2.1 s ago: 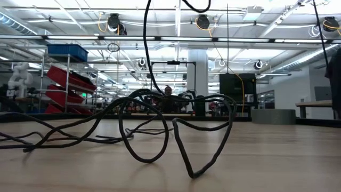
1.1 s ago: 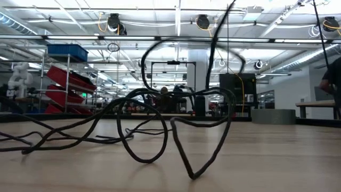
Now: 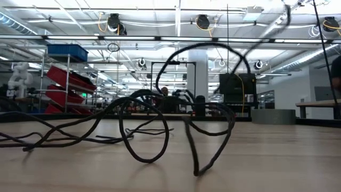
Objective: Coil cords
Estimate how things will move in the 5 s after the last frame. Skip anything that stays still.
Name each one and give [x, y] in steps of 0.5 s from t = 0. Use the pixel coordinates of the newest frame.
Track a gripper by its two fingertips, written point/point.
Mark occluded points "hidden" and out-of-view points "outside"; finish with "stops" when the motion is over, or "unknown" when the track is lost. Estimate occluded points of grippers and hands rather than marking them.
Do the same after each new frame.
black cord: [159, 114] [159, 115] [158, 118] [156, 117] [152, 114] stops
black spool: hidden hidden [222, 1] [217, 7] hidden hidden hidden hidden hidden hidden hidden

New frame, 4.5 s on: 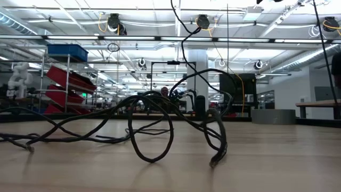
robot's left gripper: outside outside outside outside outside outside outside outside outside [203, 4]/outside [201, 5]/outside

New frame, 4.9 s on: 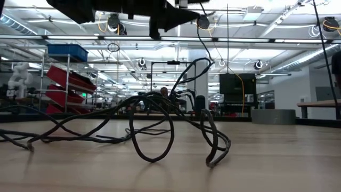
black cord: [151, 111] [151, 110] [151, 111] [144, 114] [134, 117] [124, 116] [119, 116] [119, 115] [118, 114] [120, 115] [122, 116]
black spool: hidden hidden hidden hidden hidden hidden hidden hidden [179, 7] [172, 15] [168, 13]
robot's left gripper: [201, 9]/outside [202, 11]/outside [202, 7]/[206, 1] outside [160, 8]/[160, 8] [152, 8]/[152, 8] [146, 7]/[146, 7] [146, 11]/[146, 11] outside outside [183, 5]/[183, 5]
robot's right gripper: outside outside outside outside outside outside outside [193, 4]/[193, 4] [191, 6]/[191, 6] [183, 15]/[183, 15] [182, 9]/[182, 9]

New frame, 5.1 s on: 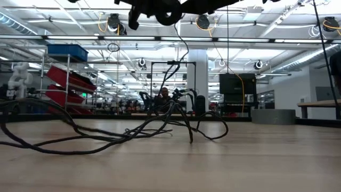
black cord: [123, 117] [122, 116] [129, 118] [136, 119] [139, 119] [140, 118] [140, 118] [140, 118] [142, 118] stops
robot's left gripper: [184, 9]/[184, 8] [180, 15]/[189, 4] [182, 19]/[192, 5] outside outside outside [206, 1]/outside [206, 7]/outside [206, 6]/[208, 2] [208, 1]/outside [206, 3]/outside
robot's right gripper: [182, 8]/[182, 8] [183, 8]/[183, 8] outside outside outside outside outside outside outside stops

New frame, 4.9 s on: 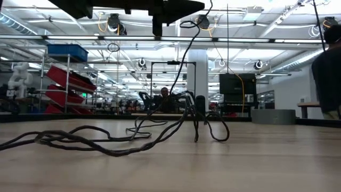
black cord: [143, 118] [143, 118] [143, 118] [143, 118] [143, 119] [140, 118] [128, 113] [111, 108] [105, 103] [102, 100] [103, 100]
robot's left gripper: [205, 6]/outside outside [215, 10]/outside [215, 8]/outside [213, 28]/[214, 27] [194, 43]/[194, 43] [159, 28]/[159, 28] outside outside outside outside

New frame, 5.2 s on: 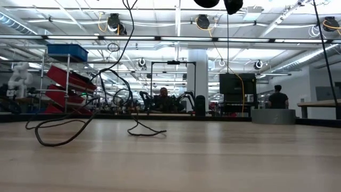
black cord: [104, 100] [116, 100] [125, 101] [129, 98] [136, 100] [143, 109] [144, 109] [145, 105] [143, 96] [117, 77] [127, 70]
black spool: [206, 0] [203, 8] [198, 30] [184, 38] [175, 35] [175, 22] [177, 21] [184, 24] [192, 22] [192, 11] [192, 2]
robot's left gripper: outside outside outside outside outside [200, 12]/[200, 12] [205, 16]/[205, 16] outside outside outside outside
robot's right gripper: outside [210, 11]/[210, 11] [206, 30]/[206, 30] [193, 35]/[193, 35] [183, 33]/[183, 33] [188, 19]/[188, 19] [189, 19]/[189, 19] [194, 24]/[194, 24] [201, 23]/[201, 23] [201, 13]/[201, 13] [200, 9]/[200, 9]

